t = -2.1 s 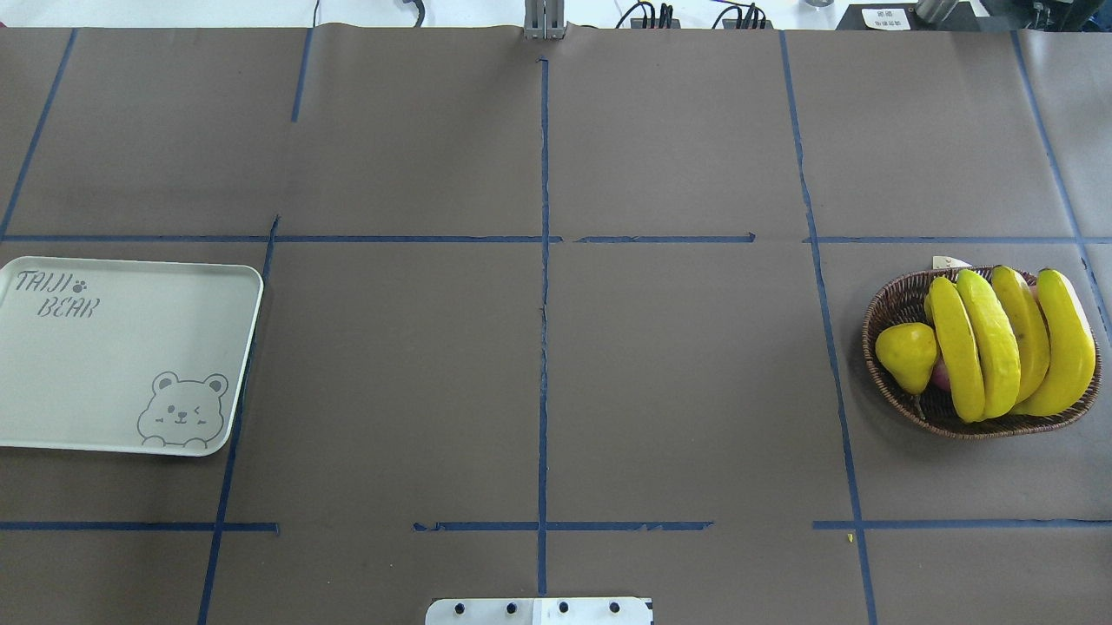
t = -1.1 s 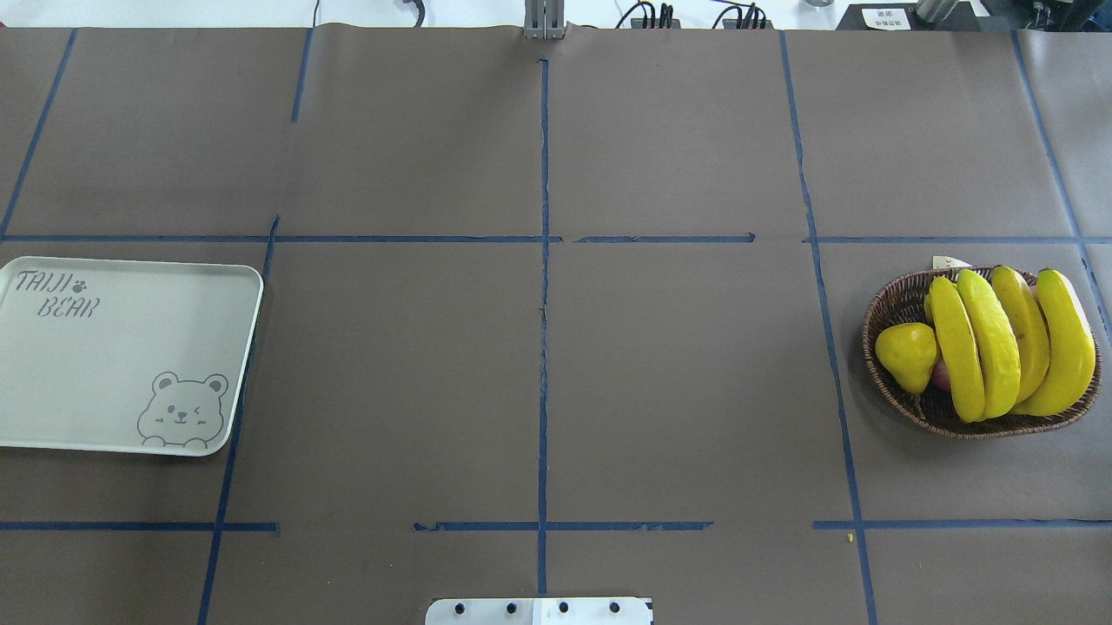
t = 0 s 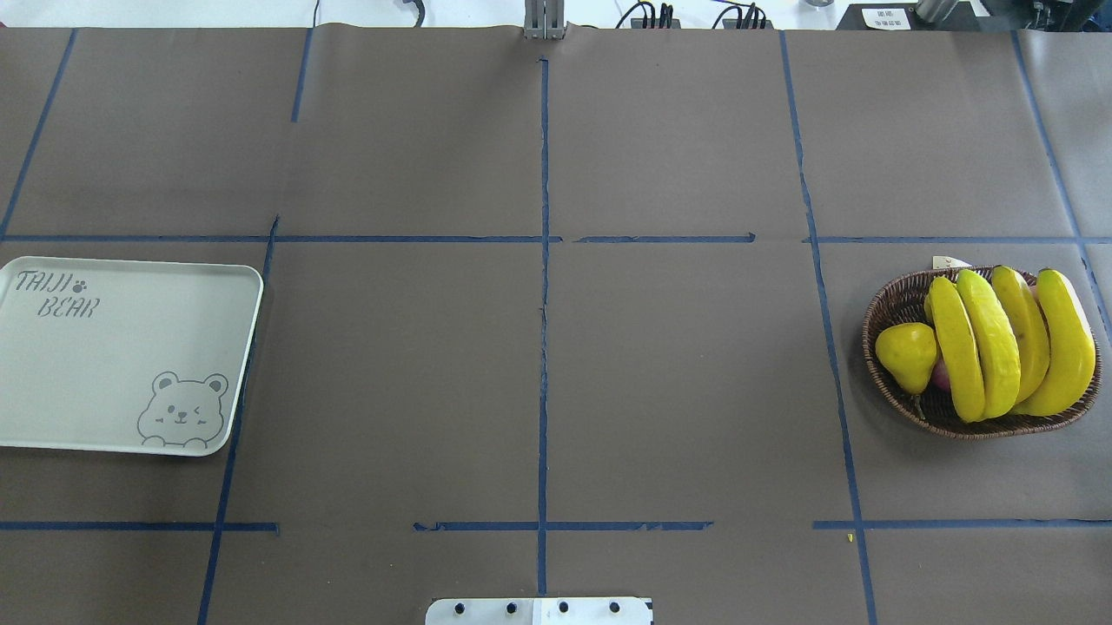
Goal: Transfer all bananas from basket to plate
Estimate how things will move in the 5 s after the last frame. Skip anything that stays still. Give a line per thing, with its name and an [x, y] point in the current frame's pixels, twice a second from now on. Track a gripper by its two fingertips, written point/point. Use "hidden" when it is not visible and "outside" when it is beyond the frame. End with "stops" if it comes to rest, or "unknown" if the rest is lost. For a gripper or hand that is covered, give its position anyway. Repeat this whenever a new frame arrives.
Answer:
yellow banana: [1065, 345] [1065, 345] [1065, 345] [1065, 345] [1065, 345] [1065, 345] [1065, 345] [1065, 345] [1076, 340] [1095, 337] [1096, 338]
robot's right gripper: outside outside outside outside [1088, 358]/outside [1063, 361]/outside [1054, 365]/[1108, 365] [1043, 358]/[1092, 358] [1052, 360]/[1075, 359] [1110, 323]/outside outside

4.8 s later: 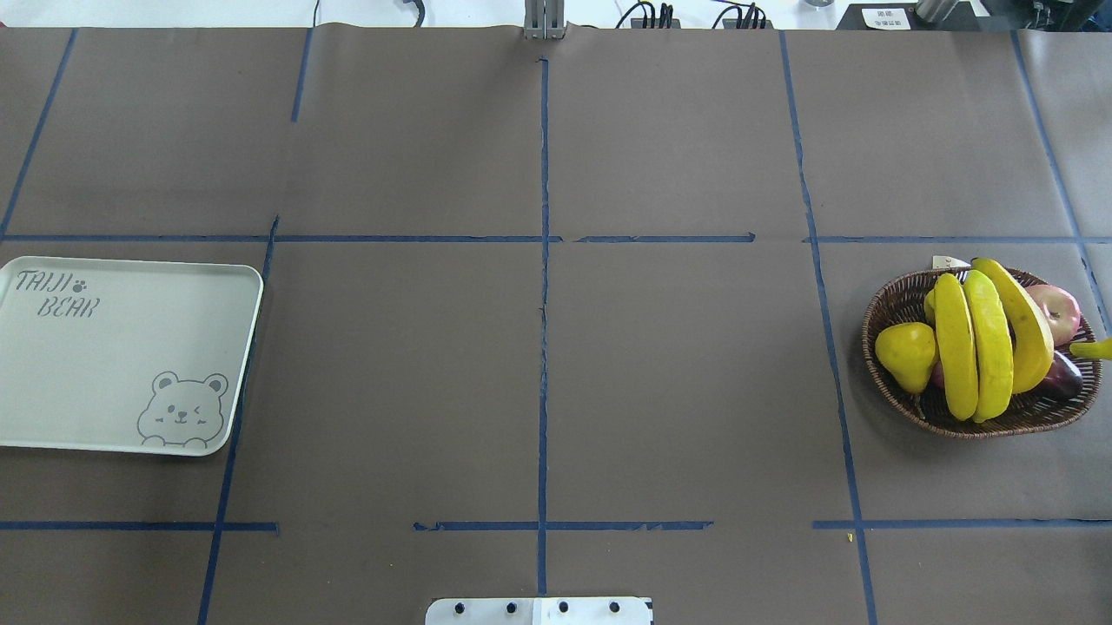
yellow banana: [1098, 349] [1072, 305] [927, 157] [768, 213] [608, 269] [513, 303] [488, 316] [480, 326] [477, 331] [479, 329] [489, 336]
robot's left gripper: outside outside outside outside [92, 218]/[137, 198] [248, 238]/[280, 198] [378, 267]/[412, 214] [447, 278]/[482, 222] [474, 299]/[508, 247] [491, 292]/[509, 265] [486, 295]/[501, 273]
robot's right gripper: outside outside [907, 162]/[931, 172] [680, 228]/[710, 233] [551, 296]/[584, 299] [493, 323]/[528, 326] [468, 336]/[505, 339] [461, 348]/[497, 350] [459, 349]/[495, 351] [458, 349]/[494, 351] [437, 342]/[518, 351]

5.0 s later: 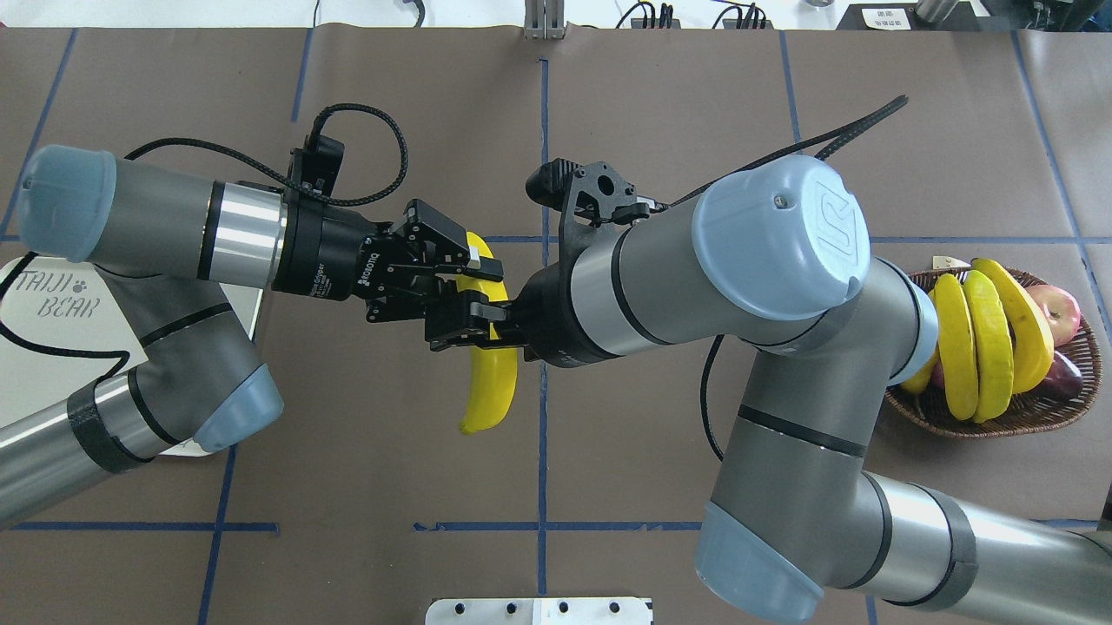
yellow banana: [490, 337] [422, 284] [212, 282] [78, 347] [38, 353] [18, 350] stops
robot's left gripper: [484, 294]/[499, 272] [424, 245]/[440, 224] [214, 245]/[234, 232] [72, 312]/[96, 302] [32, 321]/[57, 312] [5, 324]/[42, 313] outside/[46, 288] outside/[59, 250] [27, 259]/[87, 240] [72, 268]/[131, 248] [84, 271]/[142, 249]
robot's right gripper: [437, 341]/[520, 350] [474, 303]/[557, 317] [544, 249]/[624, 270] [568, 232]/[646, 256] [571, 234]/[649, 257] [571, 233]/[649, 257] [613, 216]/[689, 242] [772, 280]/[846, 287] [869, 316]/[947, 312] [896, 328]/[973, 317] [914, 334]/[987, 319]

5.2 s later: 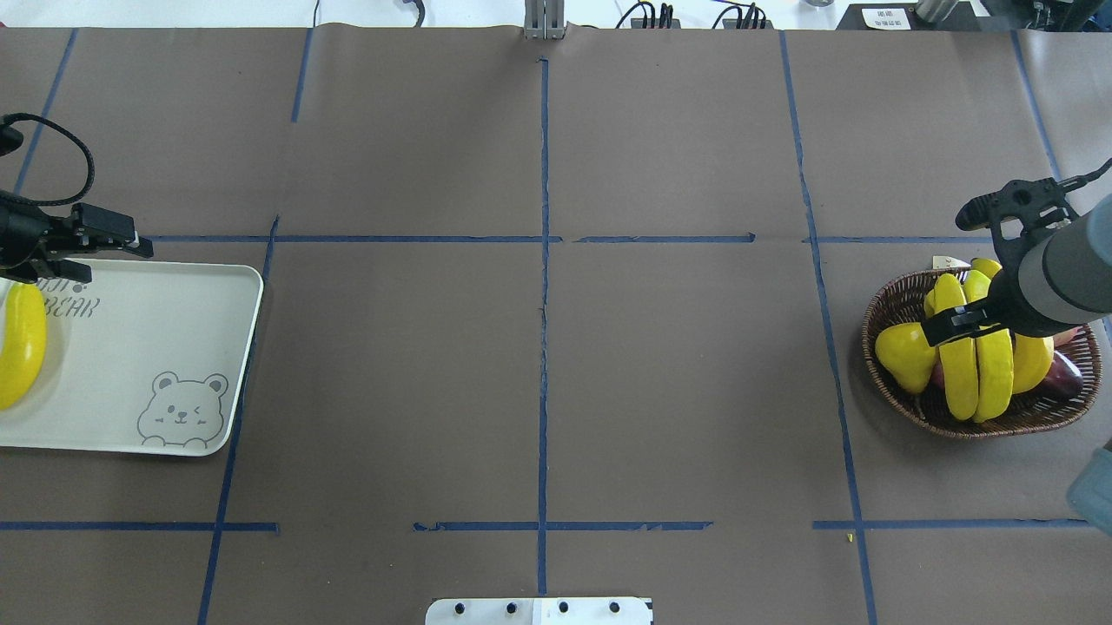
long yellow banana: [990, 344] [990, 344] [990, 344] [990, 344] [990, 344] [995, 340] [1001, 335] [1013, 328] [1064, 281] [995, 251] [833, 240]
robot's left gripper: [91, 274]/[149, 252] [102, 280]/[159, 257] [104, 282]/[161, 259] [105, 283]/[162, 260] [106, 283]/[163, 260] [106, 283]/[163, 260] [106, 283]/[163, 260] [106, 283]/[163, 260] [108, 284]/[165, 260] [138, 271]/[194, 246] [234, 252]/[284, 215]
robot's right gripper: [934, 336]/[1009, 316] [968, 349]/[1037, 325] [980, 367]/[1046, 345] [981, 369]/[1046, 349] [982, 370]/[1047, 350] [978, 365]/[1039, 347] [991, 358]/[1028, 347] [1004, 342]/[1034, 334] [1072, 294]/[1106, 287] [1038, 237]/[1067, 233] [833, 222]/[862, 225]

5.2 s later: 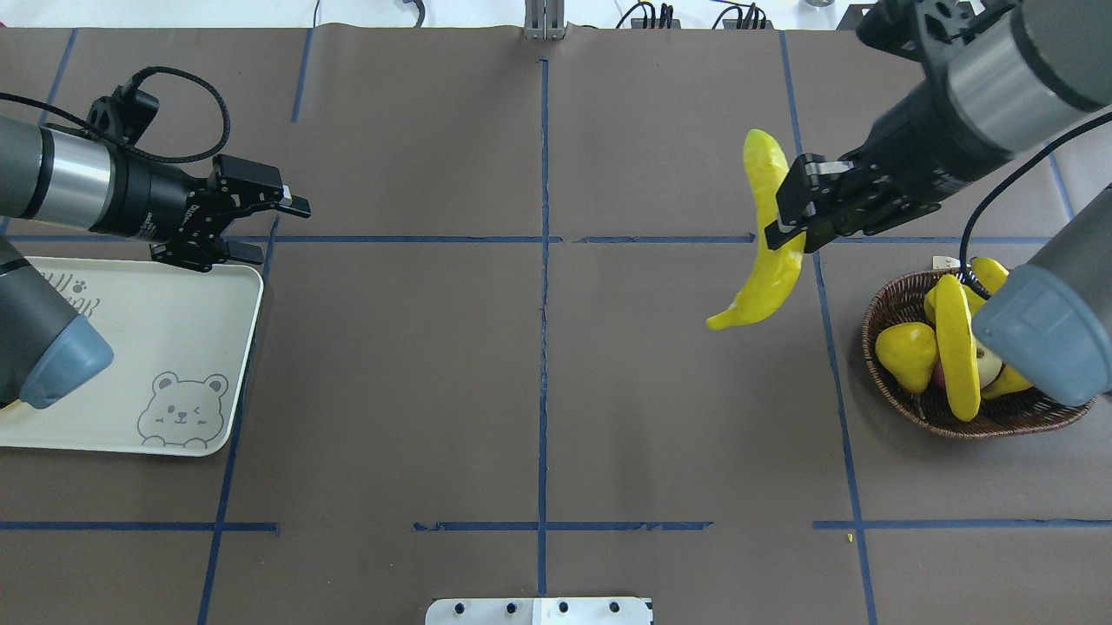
long yellow banana: [771, 236] [651, 291] [582, 321] [565, 333] [561, 337] [563, 345] [545, 338] [404, 324] [247, 314] [150, 334] [95, 346]
robot's left gripper: [264, 253]/[308, 211] [353, 261]/[392, 208] [459, 302]/[502, 249] [526, 322]/[571, 266] [554, 333]/[599, 279] [569, 319]/[587, 298] [556, 307]/[574, 285] [444, 270]/[461, 251] [249, 283]/[268, 271] [125, 318]/[146, 308] [93, 322]/[115, 313]
robot's right gripper: [769, 242]/[799, 245] [633, 315]/[663, 316] [573, 340]/[604, 340] [556, 353]/[588, 352] [553, 355]/[585, 354] [553, 355]/[586, 354] [537, 351]/[615, 349] [554, 343]/[636, 342] [592, 330]/[672, 331] [601, 323]/[680, 326] [602, 320]/[681, 323]

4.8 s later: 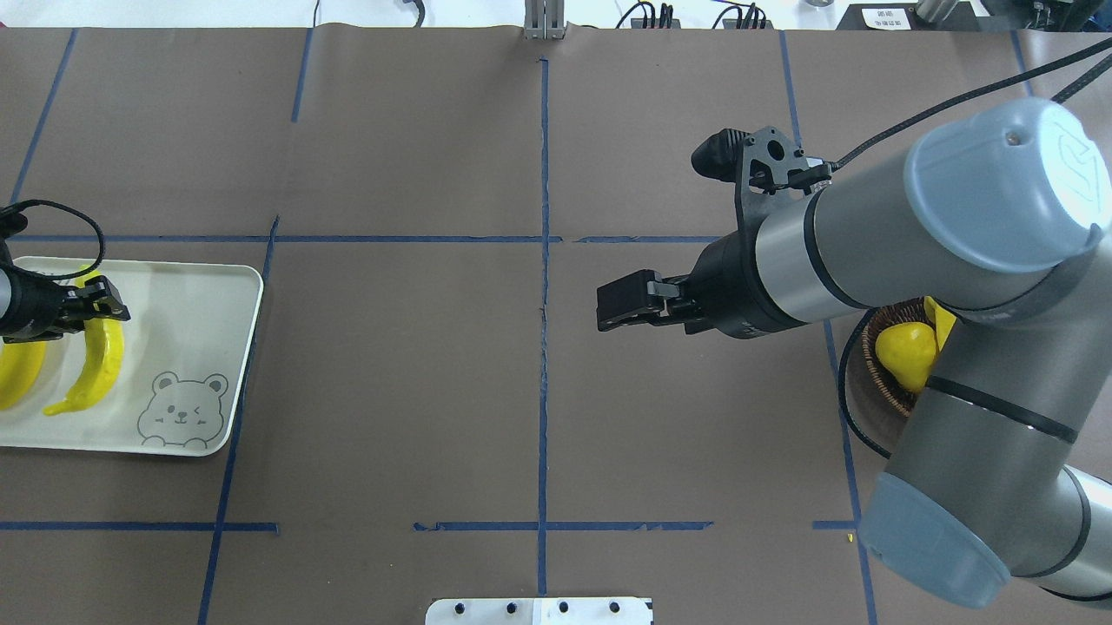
robot's left gripper: [104, 323]/[126, 314] [85, 322]/[109, 312] [41, 328]/[104, 307] [54, 291]/[114, 267] [85, 270]/[142, 246] [132, 276]/[187, 249] [164, 281]/[218, 254] [170, 283]/[224, 256] stops
robot's right gripper: [602, 321]/[681, 324] [603, 319]/[682, 322] [625, 307]/[703, 312] [740, 312]/[815, 319] [865, 336]/[941, 330] [916, 354]/[996, 340] [922, 367]/[999, 350] [925, 373]/[1001, 354] [931, 375]/[1004, 356] [946, 374]/[991, 360] [968, 359]/[996, 351]

